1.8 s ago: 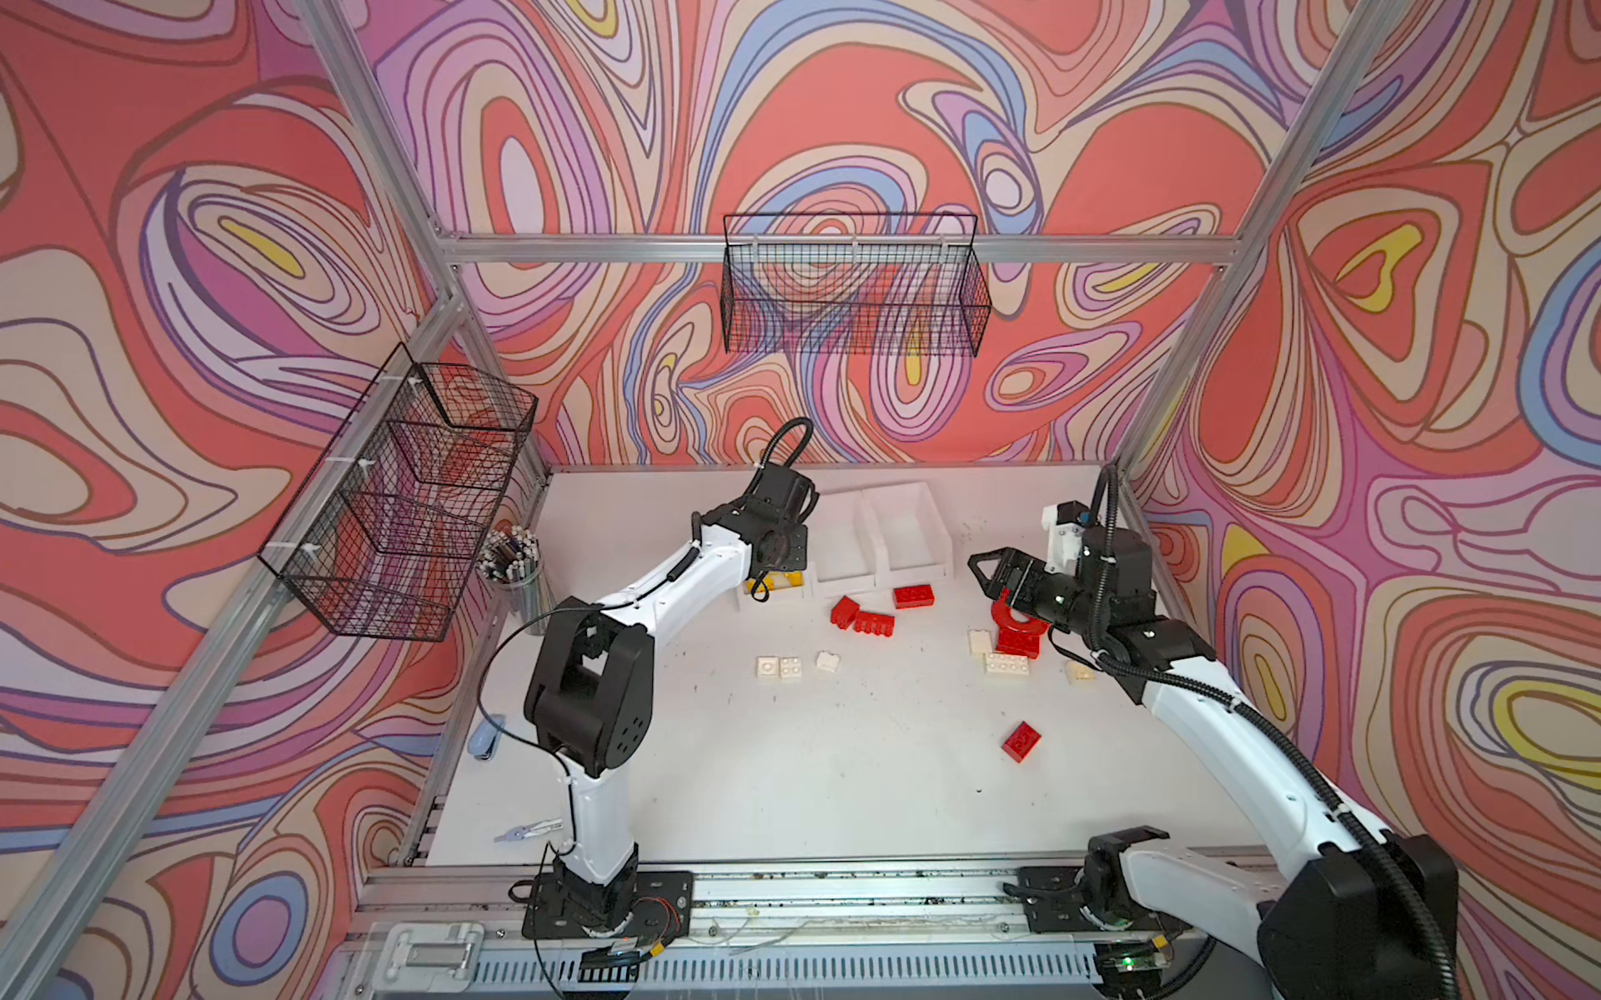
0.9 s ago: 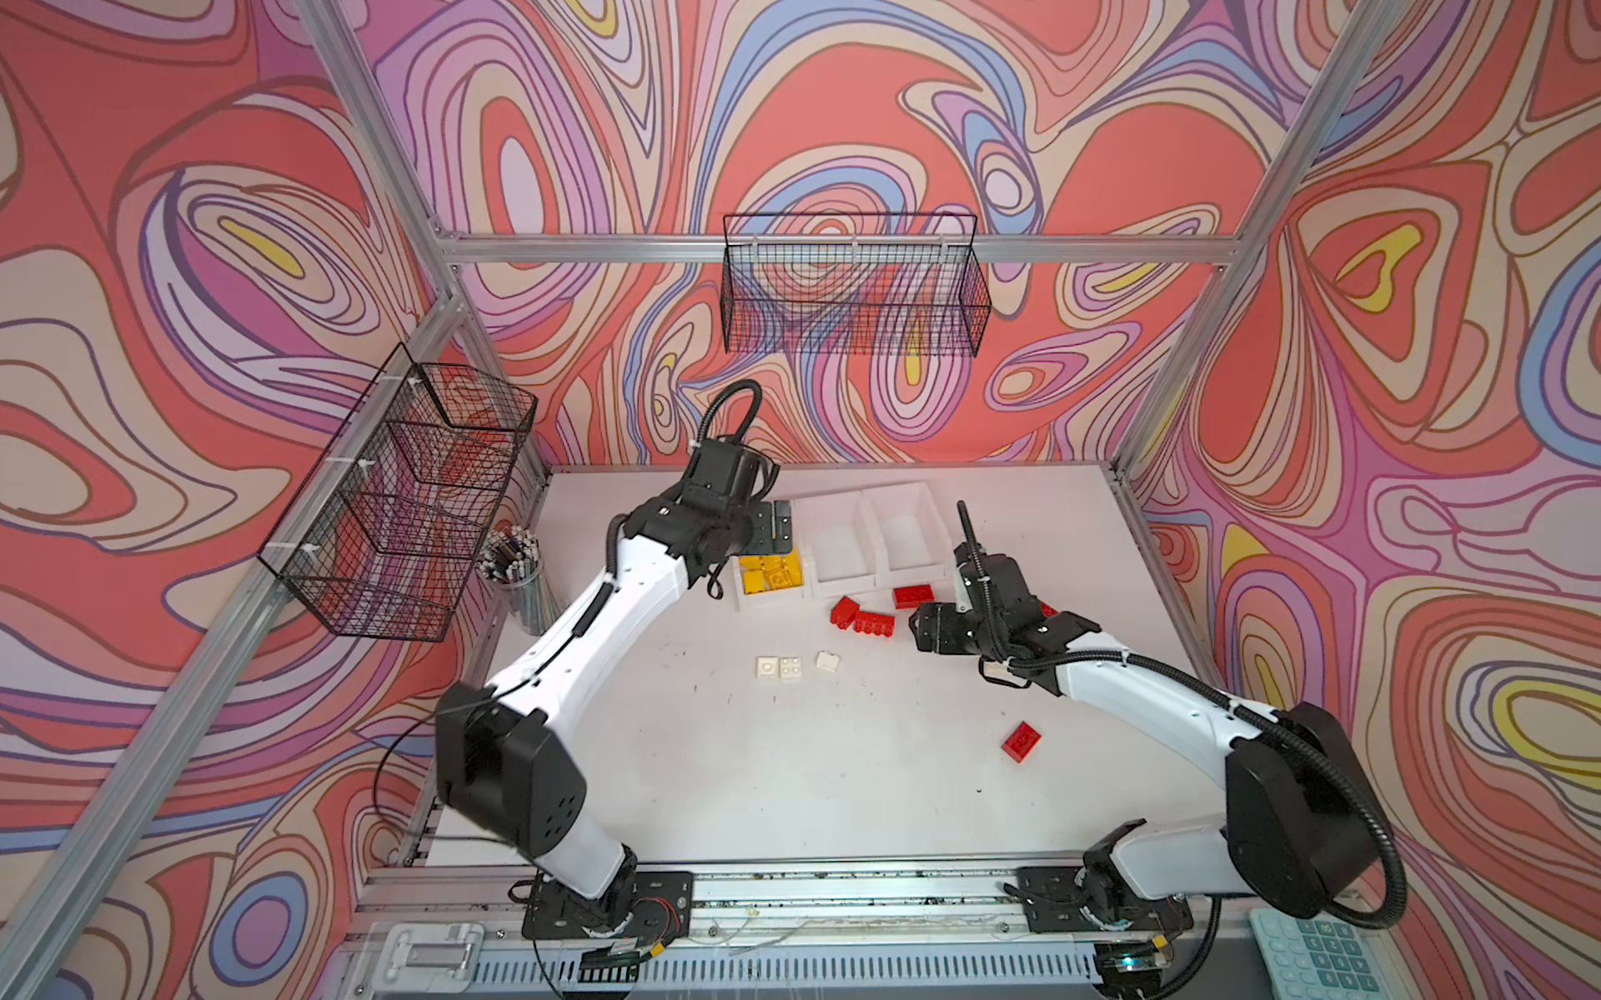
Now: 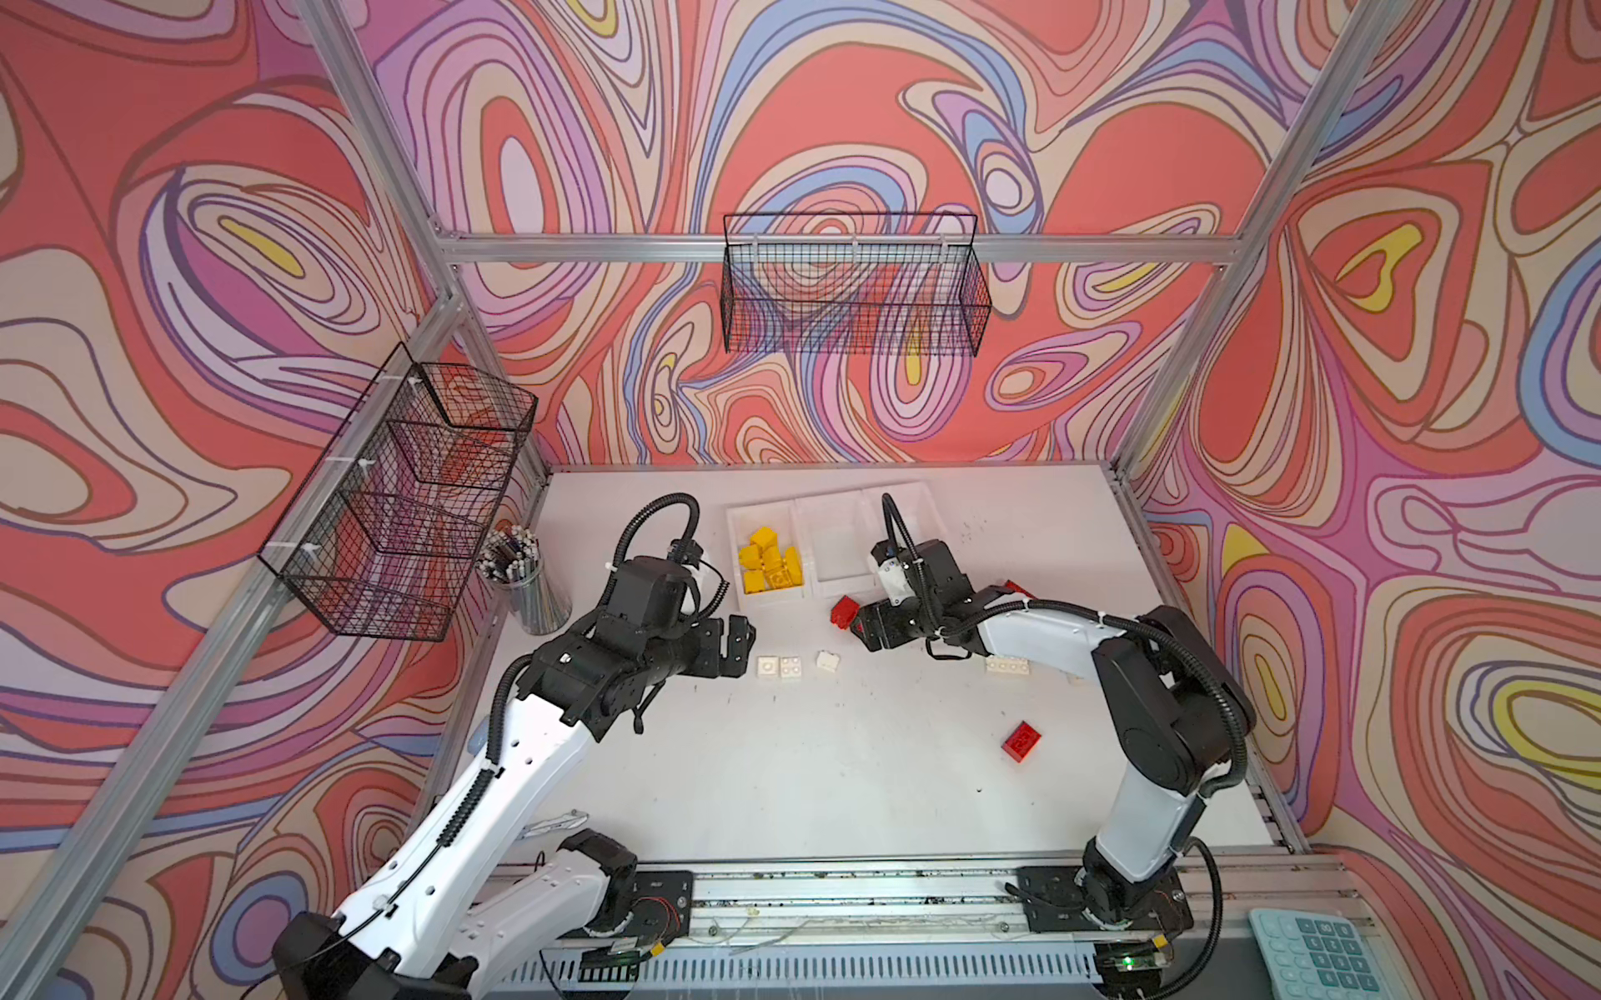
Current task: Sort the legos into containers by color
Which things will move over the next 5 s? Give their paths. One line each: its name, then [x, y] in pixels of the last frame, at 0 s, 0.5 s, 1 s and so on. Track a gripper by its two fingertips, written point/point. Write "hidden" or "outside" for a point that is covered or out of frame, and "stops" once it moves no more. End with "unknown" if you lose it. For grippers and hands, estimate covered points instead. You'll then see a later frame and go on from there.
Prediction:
long red lego brick: [873, 623] [873, 623] [865, 623] [859, 604] [851, 557] [838, 546] [833, 567] [833, 567] hidden hidden hidden
robot's left gripper: [686, 628]/[751, 634] [693, 628]/[756, 633] [692, 632]/[754, 637] [691, 638]/[754, 643] [698, 680]/[757, 681] [696, 677]/[754, 679] [731, 654]/[784, 665] [801, 626]/[838, 640] [823, 616]/[858, 633] [829, 602]/[865, 620] [838, 612]/[854, 620]
robot's right gripper: [852, 627]/[891, 613] [851, 636]/[882, 622] [859, 641]/[868, 636] [864, 635]/[873, 631] [839, 553]/[848, 550] [844, 541]/[861, 539] [870, 538]/[901, 538] [954, 606]/[988, 615] [947, 625]/[979, 634] stops

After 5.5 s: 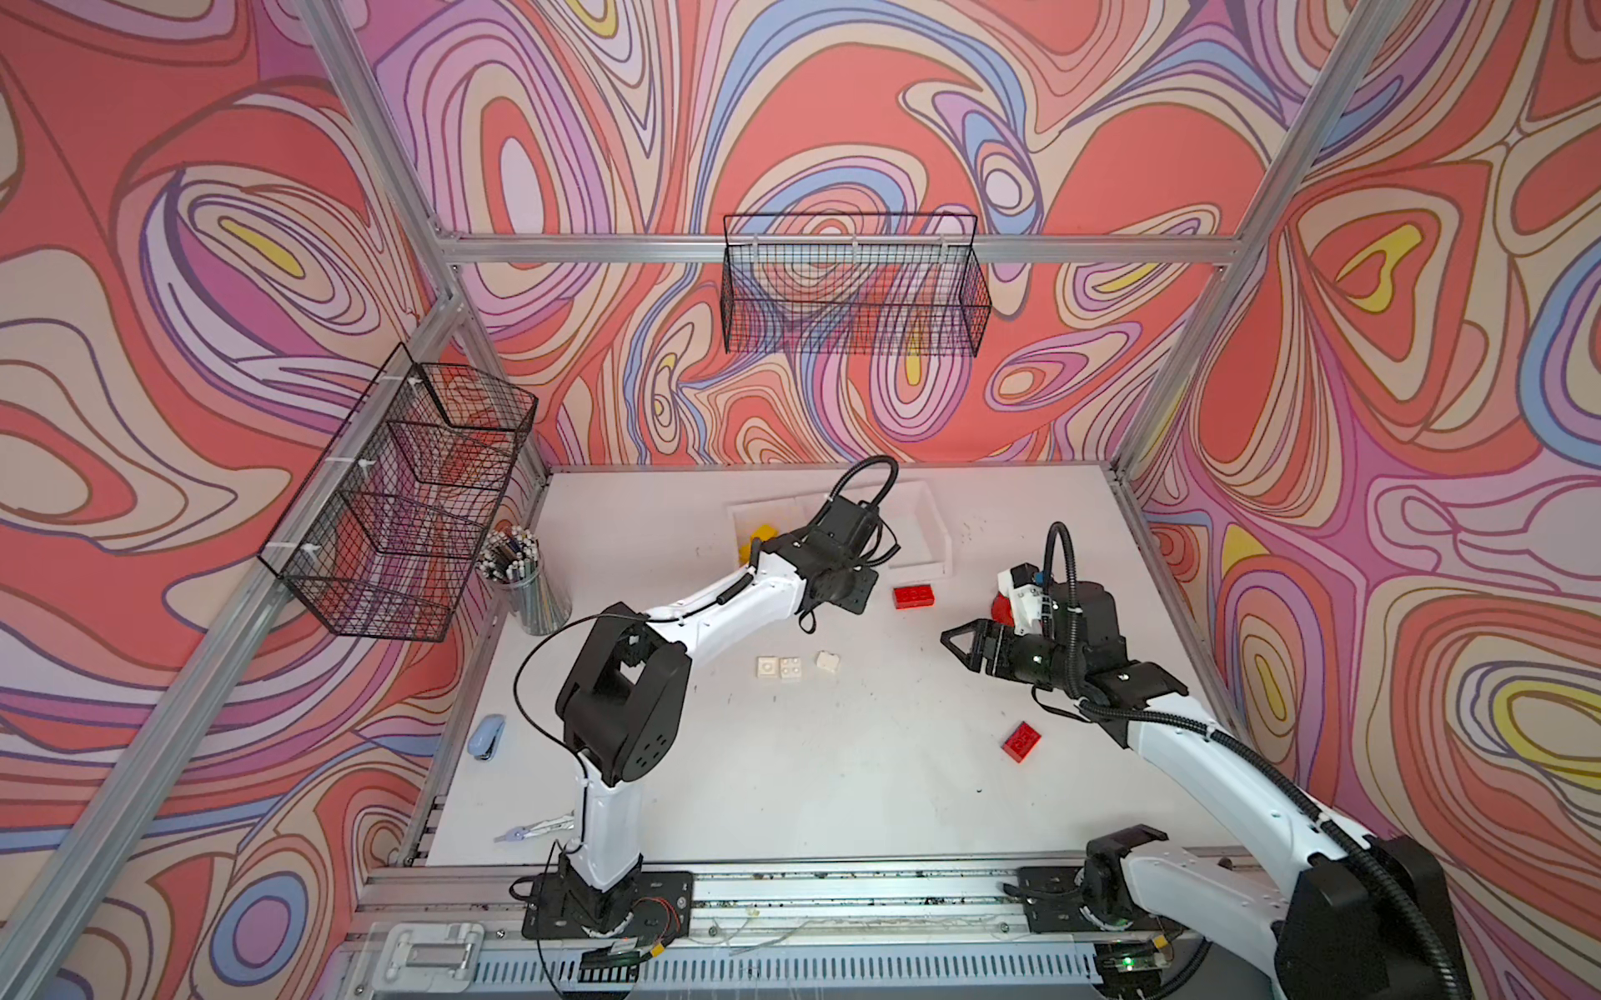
rectangular red lego brick: [913, 595] [913, 595] [913, 595] [913, 595] [913, 595] hidden hidden hidden hidden hidden [833, 545]
robot's left gripper: [844, 580]/[860, 587] [832, 528]/[847, 532] [823, 538]/[855, 546] [790, 515]/[833, 526] [730, 601]/[775, 612] [710, 619]/[757, 631] [711, 622]/[757, 634] [697, 662]/[747, 673] [694, 674]/[744, 685] stops
robot's right gripper: [943, 637]/[974, 645] [948, 638]/[981, 646] [955, 639]/[990, 647] [920, 636]/[965, 637] [891, 602]/[939, 600] [888, 599]/[932, 596] [890, 600]/[923, 597] [855, 551]/[890, 546] [810, 537]/[844, 532] [814, 529]/[857, 525] [838, 544]/[855, 544]

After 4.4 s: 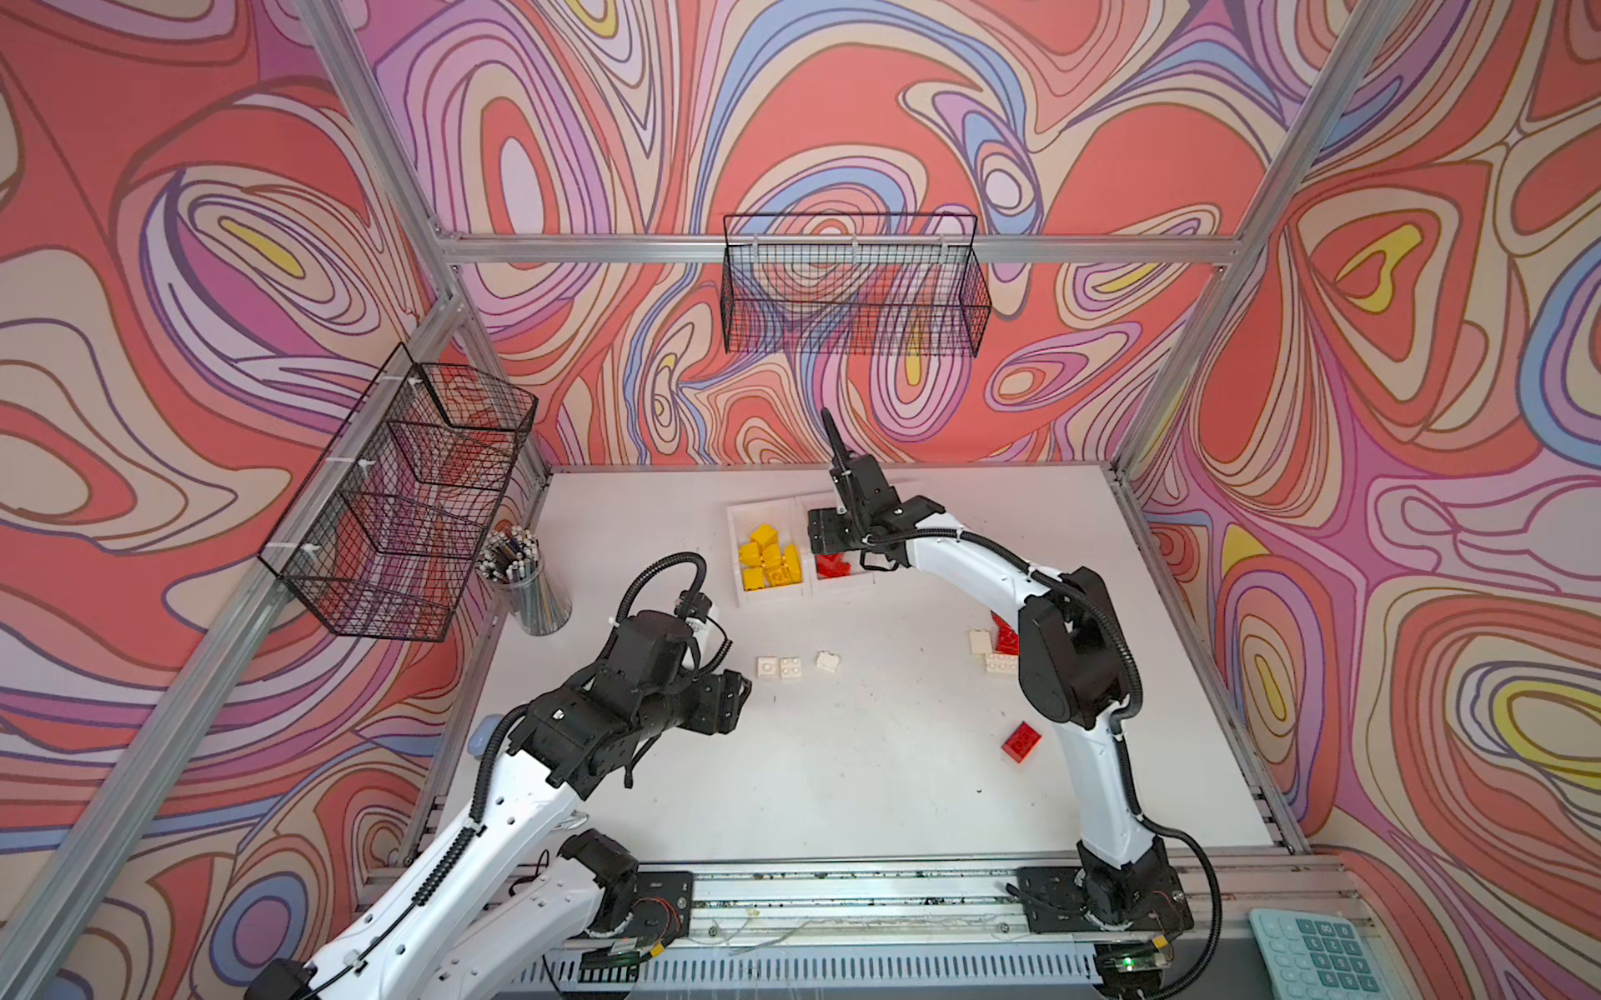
robot's left gripper: [697, 676]/[747, 687] [698, 677]/[747, 687] [738, 668]/[785, 681] [926, 651]/[967, 679] [988, 711]/[1030, 742] [990, 725]/[1031, 756] [1016, 734]/[1058, 767] [1014, 742]/[1051, 770] [1014, 747]/[1029, 759] [964, 672]/[980, 682] [843, 564]/[859, 567]
robot's right gripper: [811, 530]/[854, 525] [841, 534]/[860, 534] [876, 551]/[892, 553] [1027, 499]/[1042, 511] [1036, 524]/[1047, 543] [1037, 525]/[1050, 543] [1037, 527]/[1050, 546] [1037, 529]/[1050, 547] [1037, 529]/[1050, 547] [1032, 543]/[1046, 561] [1022, 552]/[1036, 569]

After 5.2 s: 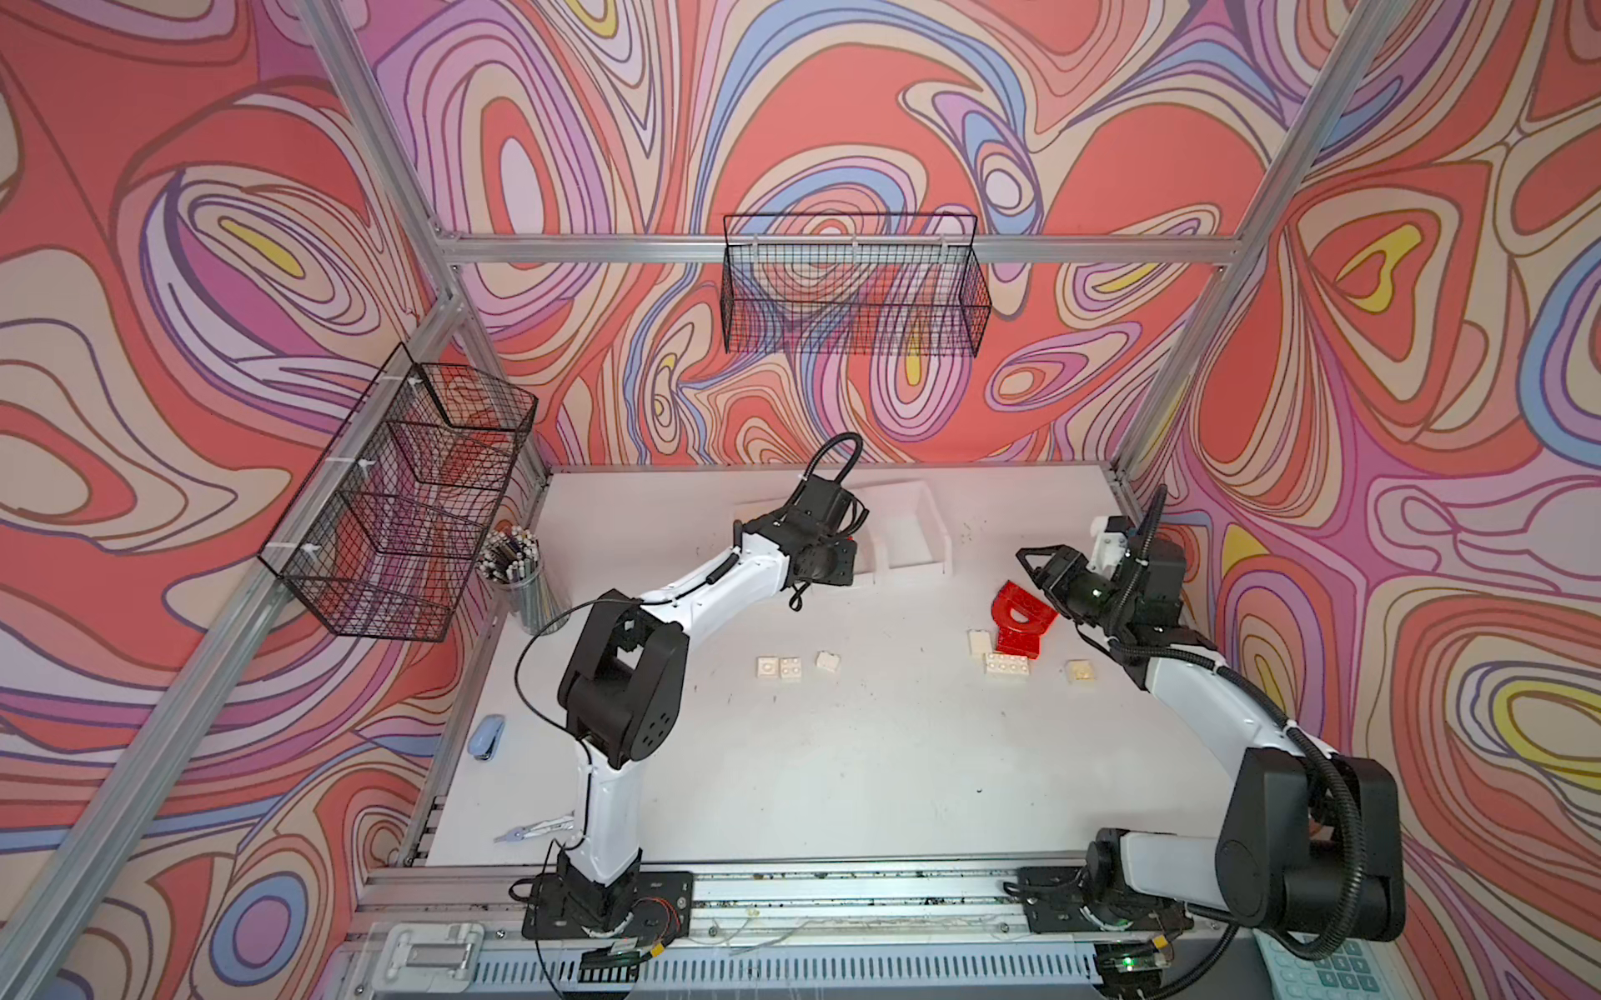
wide red lego brick: [1016, 642] [1016, 642] [1016, 642] [1016, 642] [1016, 642] hidden hidden hidden hidden [843, 542] [843, 542]
robot's left gripper: [832, 564]/[847, 566] [833, 547]/[847, 548] [821, 531]/[860, 534] [776, 496]/[827, 502] [722, 599]/[773, 608] [706, 613]/[758, 623] [702, 623]/[754, 634] [699, 628]/[751, 639] stops
robot's right gripper: [1019, 553]/[1033, 569] [1014, 556]/[1029, 572] [1011, 560]/[1038, 583] [1024, 592]/[1065, 618] [995, 623]/[1042, 648] [995, 630]/[1033, 647] [994, 628]/[1030, 640] [950, 580]/[987, 586] [827, 528]/[864, 525] [809, 526]/[844, 524] [816, 512]/[861, 512]

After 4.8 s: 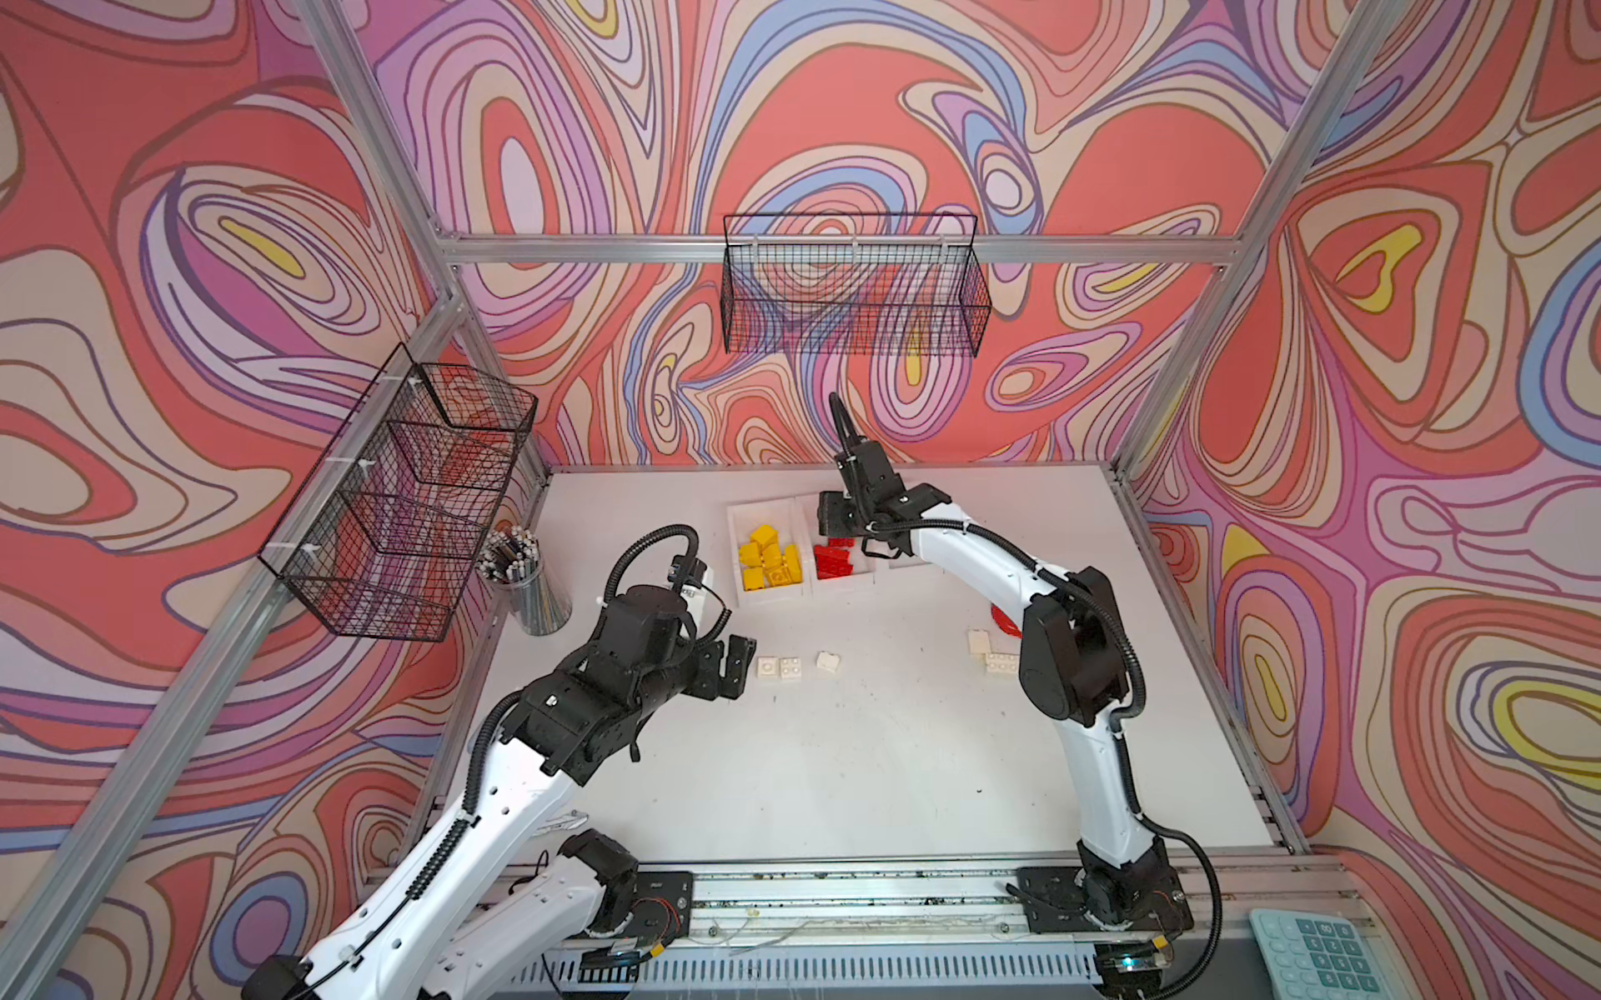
red arch lego piece: [1021, 610] [1021, 610] [1021, 610] [1021, 610] [1018, 611] [1016, 612] [1015, 612] [997, 589] [928, 528] [841, 510] [834, 526]
robot's right gripper: [821, 513]/[855, 512] [819, 508]/[867, 508] [962, 502]/[1008, 516] [1003, 552]/[1044, 572] [998, 586]/[1036, 606] [1013, 594]/[1043, 610] [1010, 609]/[1036, 619] [1006, 611]/[1021, 616] [914, 503]/[929, 505] [847, 510]/[861, 511] [837, 496]/[862, 498]

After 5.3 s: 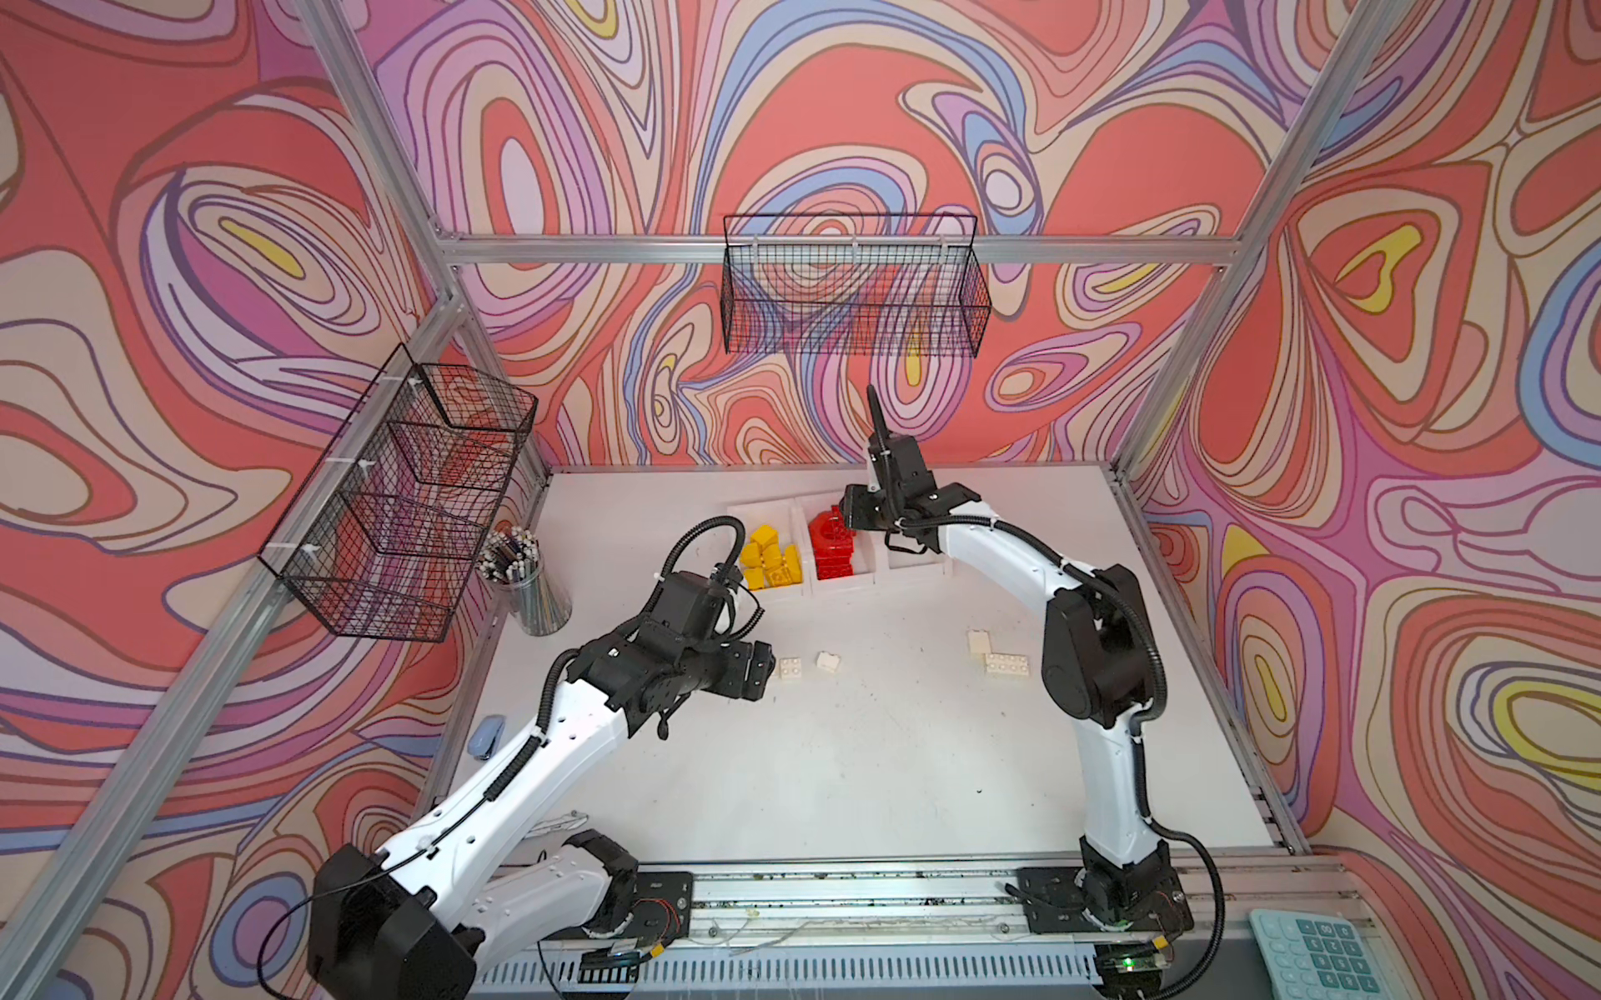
small cream lego brick: [768, 667] hidden hidden hidden hidden hidden hidden hidden hidden [906, 545] [906, 545]
robot's left gripper: [715, 650]/[770, 663] [736, 675]/[776, 680] [737, 677]/[778, 681] [741, 674]/[776, 678] [752, 662]/[779, 665] [762, 657]/[778, 659] [816, 597]/[832, 598] [888, 540]/[902, 539] [897, 514]/[923, 511] [880, 516]/[914, 513] [795, 478]/[840, 484]
robot's right gripper: [841, 505]/[867, 506] [901, 534]/[929, 535] [916, 575]/[943, 575] [914, 571]/[941, 570] [915, 573]/[941, 572] [915, 573]/[941, 572] [916, 577]/[942, 576] [933, 580]/[959, 579] [932, 591]/[959, 589] [935, 599]/[963, 598] [953, 614]/[988, 616]

